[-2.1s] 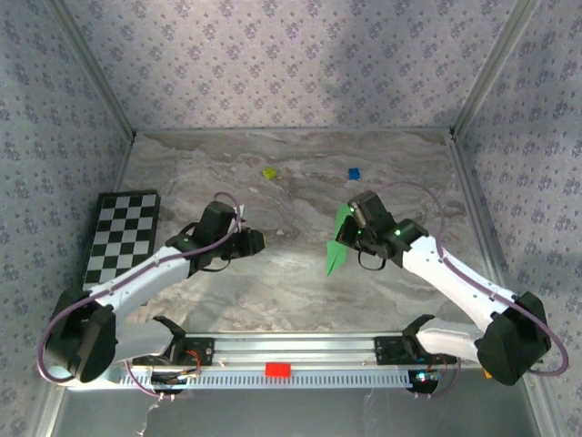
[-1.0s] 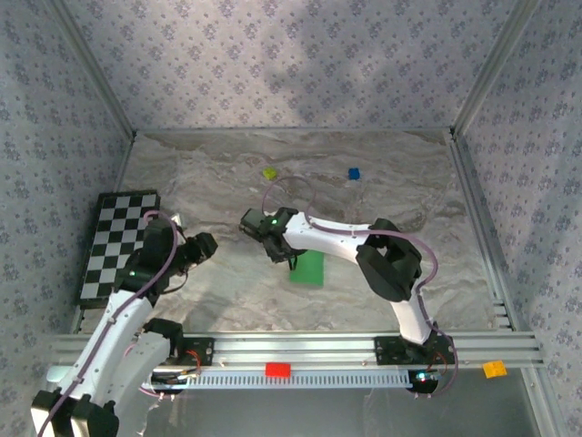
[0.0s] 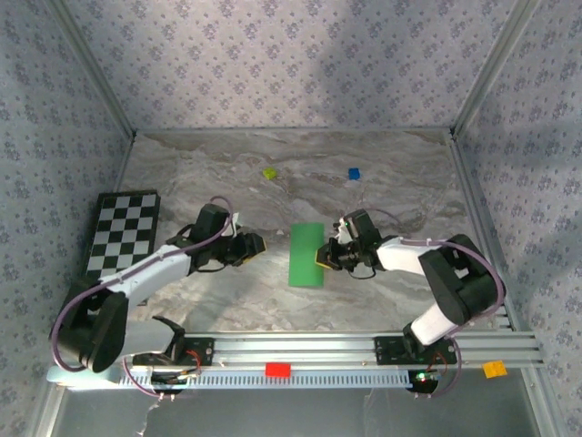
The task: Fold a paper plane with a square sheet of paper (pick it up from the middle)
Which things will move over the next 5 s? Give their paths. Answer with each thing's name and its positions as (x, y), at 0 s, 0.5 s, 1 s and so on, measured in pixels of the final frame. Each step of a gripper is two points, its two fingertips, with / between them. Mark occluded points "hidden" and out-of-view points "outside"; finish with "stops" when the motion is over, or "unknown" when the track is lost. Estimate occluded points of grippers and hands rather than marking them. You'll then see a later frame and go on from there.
green sheet of paper: (306, 254) (306, 254) (306, 253) (306, 253) (307, 254) (302, 253) (299, 251) (298, 251) (298, 251) (296, 248) (294, 246)
robot's left gripper: (257, 254)/(266, 249) (277, 253)/(285, 248) (285, 259)/(291, 255) (290, 258)/(295, 256) (293, 258)/(293, 257) (289, 255)/(289, 255) (284, 254)/(284, 254) (285, 254)/(285, 254) (284, 253)/(285, 253) (279, 254)/(285, 250) (258, 244)/(269, 237)
robot's right gripper: (316, 260)/(317, 261) (316, 262)/(316, 263) (316, 262)/(317, 262) (316, 262)/(317, 262) (316, 261)/(318, 262) (314, 256)/(323, 259) (288, 283)/(297, 272) (282, 284)/(290, 271) (286, 276)/(290, 271) (290, 271)/(291, 271) (291, 264)/(291, 264)

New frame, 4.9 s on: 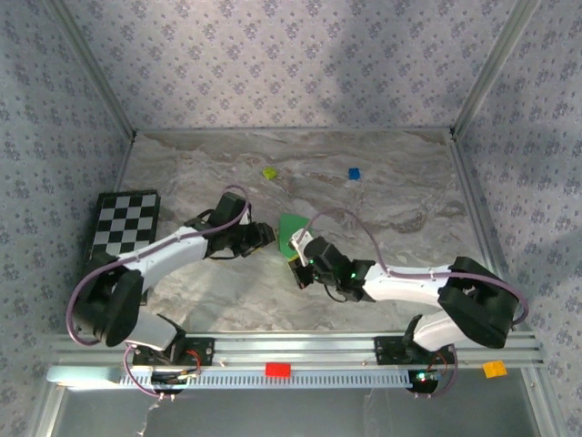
green sheet of paper: (295, 244) (293, 253) (291, 261) stops
robot's left gripper: (261, 246)/(273, 240) (258, 240)/(268, 235) (284, 225)/(287, 224) (295, 242)/(295, 242) stops
robot's right gripper: (291, 262)/(291, 262) (283, 272)/(283, 272) (282, 277)/(282, 277) (282, 279)/(282, 279) (288, 275)/(288, 275) (295, 271)/(295, 271) (298, 268)/(298, 268) stops

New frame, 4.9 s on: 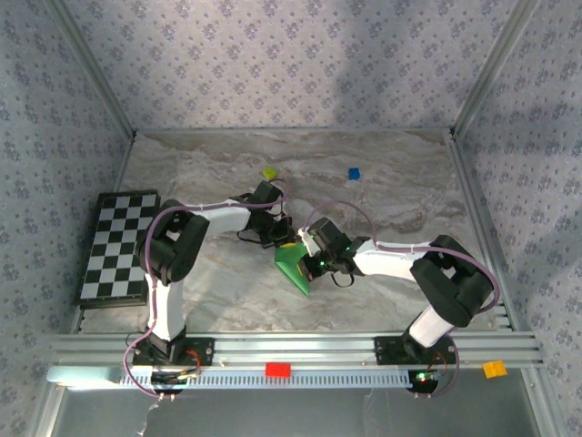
robot's left gripper: (294, 244)/(294, 244) (294, 244)/(294, 244) (294, 241)/(296, 240) (283, 229)/(286, 228) (282, 256)/(282, 256) (290, 264)/(290, 264) (291, 267)/(291, 267) stops
robot's right gripper: (301, 267)/(302, 267) (302, 269)/(303, 269) (302, 269)/(302, 269) (301, 269)/(301, 268) (300, 268)/(300, 268) (300, 268)/(300, 268) (300, 267)/(300, 267) (300, 267)/(300, 267) (299, 268)/(301, 267) (302, 264)/(305, 264) (289, 283)/(289, 283)

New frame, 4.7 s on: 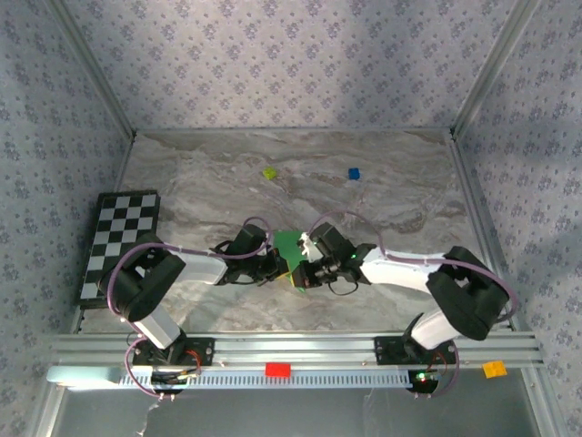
robot's left gripper: (289, 271)/(289, 271) (289, 271)/(289, 271) (289, 271)/(289, 271) (289, 271)/(289, 271) (289, 271)/(289, 271) (289, 271)/(289, 271) (289, 267)/(289, 267) (291, 273)/(291, 273) (283, 266)/(283, 266) (271, 259)/(271, 259) (267, 251)/(267, 251)
robot's right gripper: (293, 281)/(293, 281) (291, 284)/(291, 284) (295, 289)/(295, 289) (298, 292)/(299, 292) (301, 294)/(302, 294) (292, 279)/(292, 279) stops

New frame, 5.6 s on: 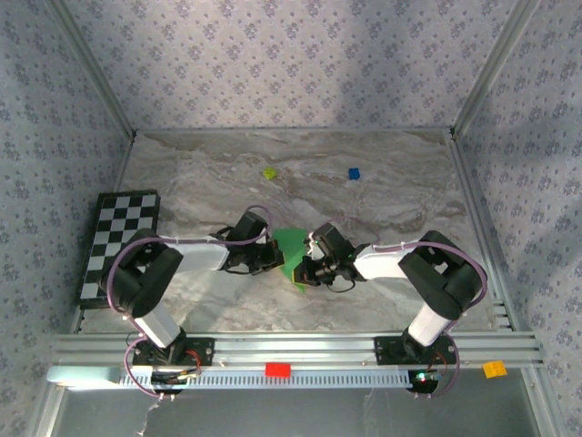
robot's left gripper: (283, 263)/(283, 263) (283, 263)/(283, 263) (283, 263)/(283, 263) (282, 263)/(282, 263) (278, 266)/(278, 266) (272, 264)/(272, 264) (261, 255)/(262, 254) (251, 256)/(254, 253) (250, 259)/(255, 255) (251, 260)/(256, 255) (250, 261)/(259, 253)
robot's right gripper: (294, 281)/(294, 281) (286, 274)/(286, 274) (291, 280)/(291, 280) (303, 291)/(304, 291) (324, 275)/(328, 276) (321, 263)/(341, 268) (305, 260)/(324, 260) (297, 259)/(308, 259) (292, 263)/(300, 263) (292, 262)/(295, 262) (290, 261)/(292, 261)

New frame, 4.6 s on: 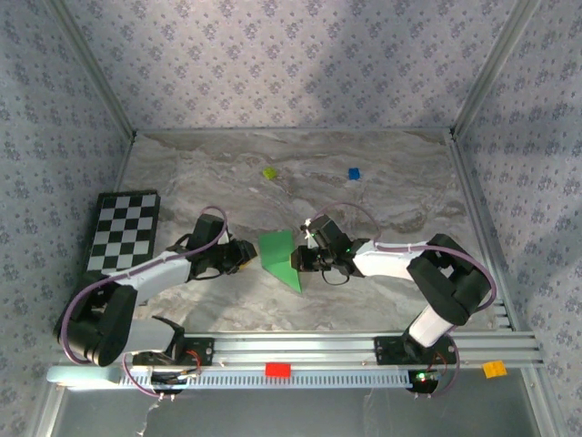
robot's left gripper: (250, 260)/(256, 255) (251, 263)/(260, 254) (257, 260)/(267, 250) (265, 253)/(272, 245) (269, 243)/(270, 243) stops
robot's right gripper: (292, 262)/(293, 262) (291, 261)/(293, 261) (294, 258)/(295, 258) (295, 258)/(296, 258) (297, 257)/(306, 257) (290, 267)/(303, 259) (281, 277)/(292, 265) (286, 273)/(292, 265) (287, 271)/(292, 266) stops

